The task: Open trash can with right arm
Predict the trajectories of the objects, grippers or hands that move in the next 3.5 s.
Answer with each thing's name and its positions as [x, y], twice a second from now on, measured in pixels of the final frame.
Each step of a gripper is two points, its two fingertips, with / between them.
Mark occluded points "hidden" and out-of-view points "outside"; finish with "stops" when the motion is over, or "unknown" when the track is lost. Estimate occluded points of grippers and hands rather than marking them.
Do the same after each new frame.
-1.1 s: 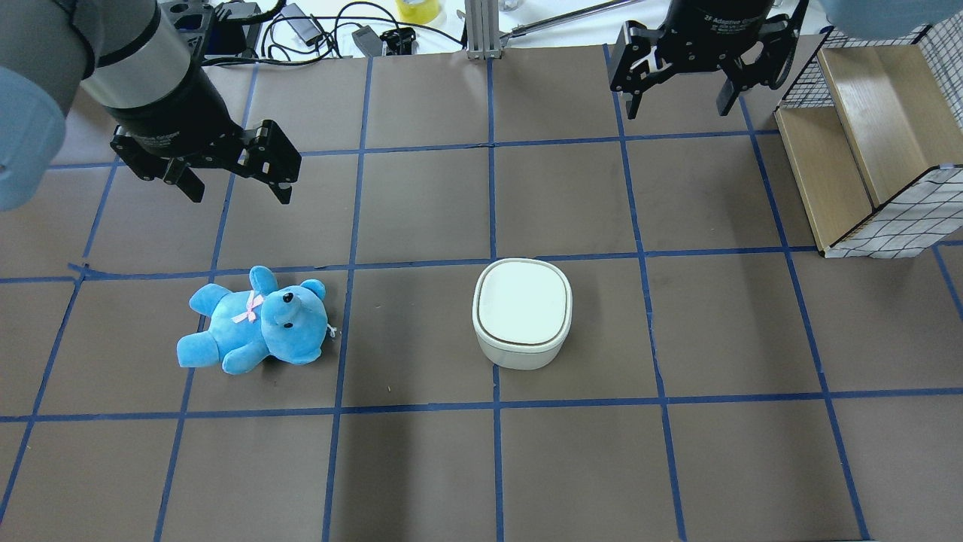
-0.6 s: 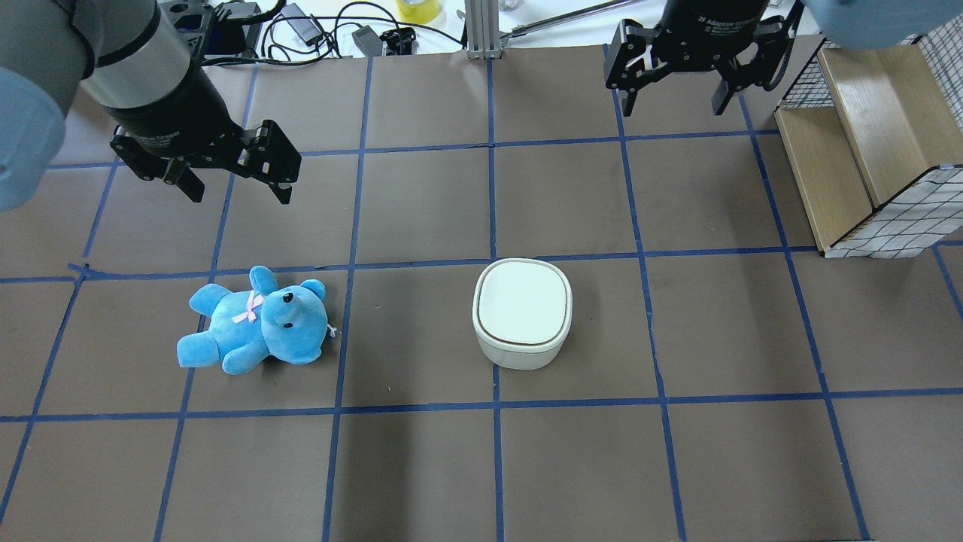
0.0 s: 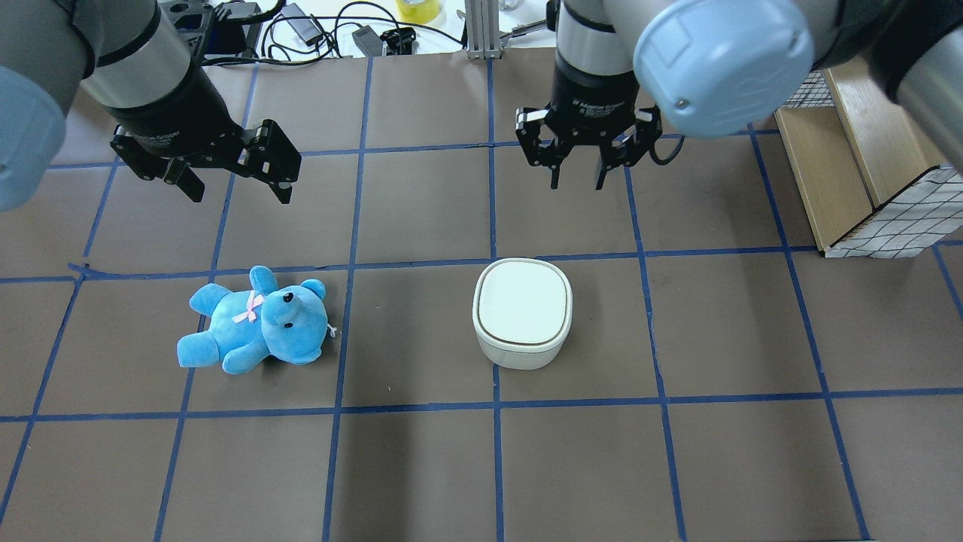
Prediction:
white trash can lid: [522, 301] [522, 301] [522, 301] [521, 302] [521, 302] [514, 295] [502, 285] [498, 282]
robot's right gripper: [554, 182]/[603, 183] [531, 267]/[531, 267] [534, 307]/[534, 307] [535, 312]/[535, 312] [534, 312]/[534, 312] [540, 281]/[545, 281] [581, 177]/[640, 176] [637, 120]/[720, 117]

